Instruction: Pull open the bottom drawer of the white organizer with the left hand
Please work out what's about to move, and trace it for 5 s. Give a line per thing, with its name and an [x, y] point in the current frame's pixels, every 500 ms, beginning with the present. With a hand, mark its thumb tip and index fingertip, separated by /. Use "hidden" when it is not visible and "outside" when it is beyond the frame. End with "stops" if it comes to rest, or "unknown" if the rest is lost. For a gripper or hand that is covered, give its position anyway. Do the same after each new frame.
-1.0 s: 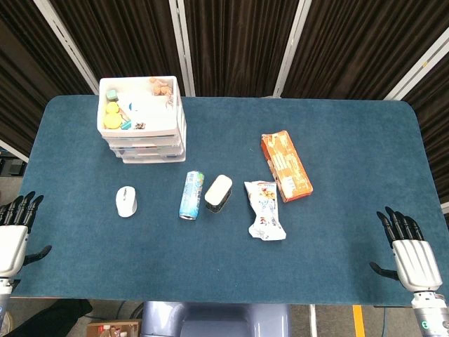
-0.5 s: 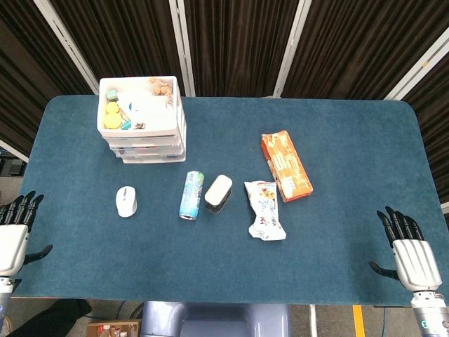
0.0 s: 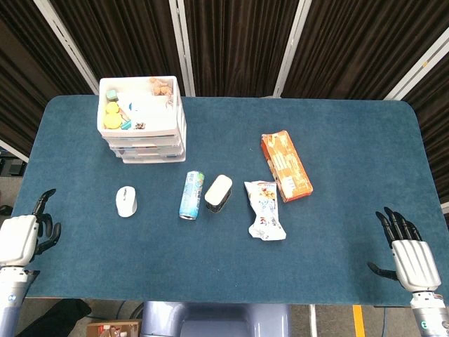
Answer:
left robot hand: [59, 223]/[55, 190] [89, 198]/[87, 174] [130, 183]/[128, 166] [144, 178]/[142, 163] [151, 178]/[149, 164] [154, 172]/[151, 160] [160, 171]/[158, 160] [163, 171]/[162, 160] [166, 170]/[164, 160] stops
right robot hand: [368, 263]/[375, 212] [366, 263]/[373, 213] [363, 263]/[372, 212] [362, 263]/[371, 211] [362, 263]/[371, 211] [361, 264]/[370, 211] stops

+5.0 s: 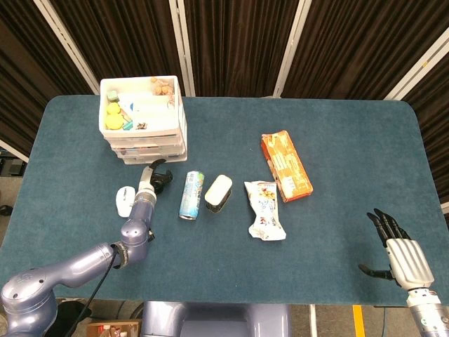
white drawer organizer: [145, 119] [147, 122] [148, 126] [151, 134] stops
clear bottom drawer: [155, 145] [157, 152] [158, 159] [159, 166] [159, 166] [159, 166] [159, 167] [162, 175] [164, 180] [166, 184] [166, 186]
light blue drink can: [192, 195] [192, 195] [193, 198] [196, 204] [196, 204] [196, 204] [196, 204] [195, 210] [194, 215] [194, 220] [194, 221]
left robot hand: [168, 170]/[166, 161] [171, 179]/[170, 169] [168, 187]/[170, 176] [164, 197]/[169, 185] [163, 197]/[171, 185] [154, 183]/[159, 169] [155, 191]/[159, 180] [158, 199]/[163, 189] [160, 205]/[166, 195] [163, 209]/[170, 200] [166, 218]/[168, 187]

